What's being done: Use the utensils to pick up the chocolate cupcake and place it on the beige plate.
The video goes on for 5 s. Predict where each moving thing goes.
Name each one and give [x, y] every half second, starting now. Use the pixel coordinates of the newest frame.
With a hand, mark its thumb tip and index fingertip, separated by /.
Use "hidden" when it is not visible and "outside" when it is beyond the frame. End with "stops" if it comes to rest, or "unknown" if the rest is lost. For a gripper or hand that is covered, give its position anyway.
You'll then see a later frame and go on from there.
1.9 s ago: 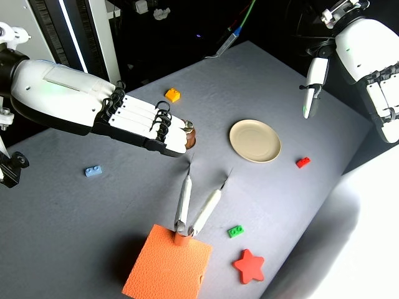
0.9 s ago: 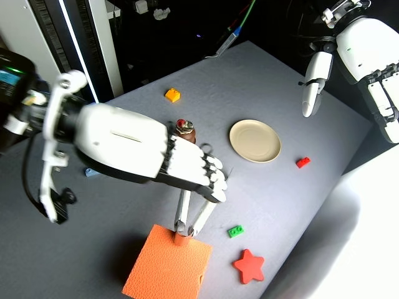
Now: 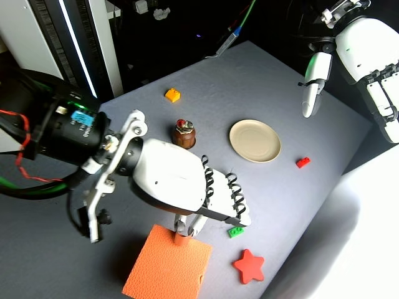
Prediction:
left robot hand: [176, 184]/[232, 190] [181, 188]/[236, 192] [180, 191]/[230, 196] [176, 193]/[223, 199] [176, 193]/[221, 199] [178, 194]/[219, 201] [179, 194]/[218, 201] [180, 194]/[216, 200] [180, 193]/[213, 198] [180, 192]/[210, 196] [179, 191]/[207, 195]

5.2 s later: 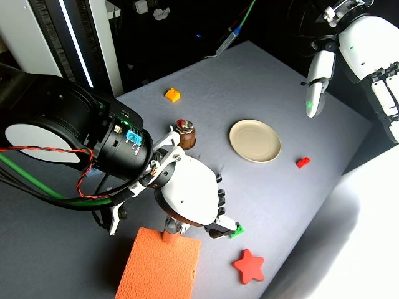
white-handled metal tongs: [190, 198] [187, 191] [184, 185] [180, 176] [174, 158] [173, 141] [171, 135] [171, 120] [172, 114] [173, 114] [175, 118]
left robot hand: [179, 191]/[206, 195] [175, 184]/[204, 188] [171, 177]/[201, 181] [167, 168]/[198, 172] [161, 149]/[192, 154] [158, 134]/[189, 138] [156, 128]/[186, 131] [156, 118]/[188, 116] [154, 119]/[186, 110] [154, 120]/[188, 111] [157, 124]/[191, 116]

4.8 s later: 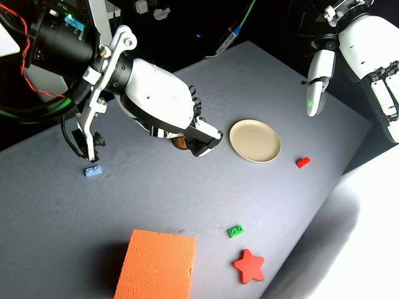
white-handled metal tongs: [174, 116] [177, 122] [178, 126] [178, 127] [178, 127] [177, 126] [176, 125] [202, 127] [228, 130] [233, 130] [238, 129]
chocolate cupcake: [185, 135] [185, 135] [185, 135] [185, 135] hidden hidden hidden hidden [231, 138] [236, 139] [240, 139]
left robot hand: [156, 123]/[190, 114] [159, 127]/[192, 120] [160, 130]/[194, 124] [161, 130]/[194, 125] [161, 130]/[193, 126] [160, 130]/[192, 126] [160, 130]/[190, 126] [185, 132]/[219, 130] [211, 135]/[247, 133] [216, 136]/[252, 134] [221, 136]/[256, 133]
right robot hand: [310, 116]/[397, 143] [310, 116]/[397, 143] [311, 116]/[397, 143] [311, 116]/[397, 142] [311, 116]/[398, 142] [311, 116]/[397, 142] [311, 116]/[397, 142] [310, 116]/[396, 142] [309, 116]/[395, 143] [302, 121]/[389, 151] [298, 124]/[387, 156]

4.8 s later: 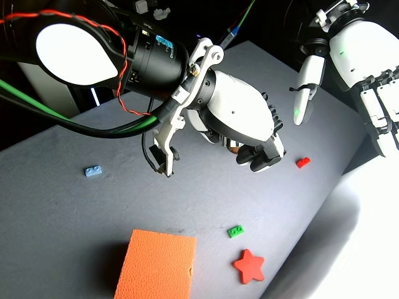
white-handled metal tongs: [237, 130] [240, 128] [240, 129] [245, 130] [250, 134] [251, 136] stops
chocolate cupcake: [239, 140] [242, 138] [243, 139] [247, 139] [249, 141] hidden hidden hidden hidden hidden hidden
left robot hand: [219, 136]/[255, 135] [223, 135]/[259, 131] [224, 136]/[258, 132] [230, 137]/[262, 132] [236, 138]/[267, 137] [238, 138]/[267, 139] [238, 139]/[267, 140] [238, 140]/[268, 142] [238, 140]/[269, 142] [238, 140]/[270, 141] [238, 139]/[272, 140]

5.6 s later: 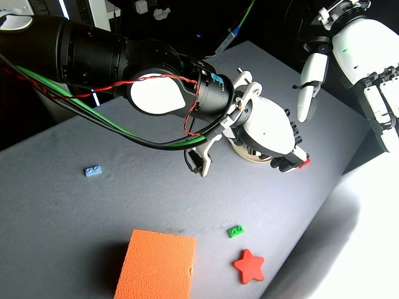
right robot hand: [302, 121]/[390, 152] [302, 121]/[390, 152] [302, 121]/[391, 152] [302, 121]/[391, 152] [302, 121]/[391, 152] [304, 121]/[392, 151] [314, 119]/[395, 147] [324, 118]/[398, 143] [325, 117]/[398, 141] stops

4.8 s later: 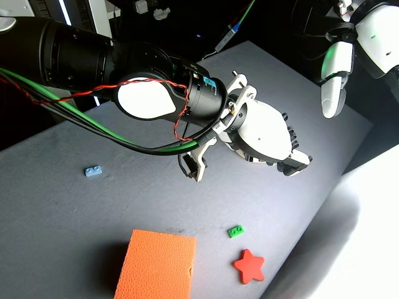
white-handled metal tongs: [253, 142] [252, 142] [250, 140] [252, 139] [243, 132] [211, 135] [189, 143] [181, 153] [180, 158] [179, 162] [178, 163]
left robot hand: [236, 143]/[276, 143] [235, 143]/[274, 144] [233, 141]/[272, 142] [233, 140]/[274, 140] [222, 134]/[267, 133] [192, 133]/[233, 135] [171, 138]/[208, 141] [166, 149]/[200, 151] [166, 155]/[197, 159] [166, 159]/[193, 165] [165, 160]/[192, 167]

